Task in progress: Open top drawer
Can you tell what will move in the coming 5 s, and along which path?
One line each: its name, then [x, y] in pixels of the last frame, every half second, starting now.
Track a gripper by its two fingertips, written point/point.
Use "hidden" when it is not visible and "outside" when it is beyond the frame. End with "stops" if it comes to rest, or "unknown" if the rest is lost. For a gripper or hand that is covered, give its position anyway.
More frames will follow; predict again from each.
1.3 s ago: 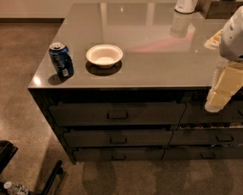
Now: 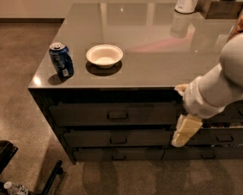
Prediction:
robot gripper: [175, 88]/[176, 144] [165, 97]/[163, 149] [162, 100]/[159, 150] [161, 99]/[157, 148] [156, 96]/[153, 142] [151, 94]/[148, 138] [147, 96]/[145, 137] [145, 98]/[143, 137] [144, 99]/[142, 137] [144, 99]/[143, 139] [144, 100]/[144, 141]

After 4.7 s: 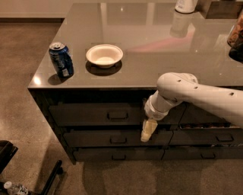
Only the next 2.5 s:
dark gray drawer: [117, 114] [117, 114] [117, 115] [117, 119] [117, 123] [117, 126]
robot gripper: [144, 100]/[144, 140] [144, 100]/[145, 141] [145, 101]/[145, 142] [146, 106]/[147, 147] [147, 113]/[148, 156] [148, 117]/[149, 162]

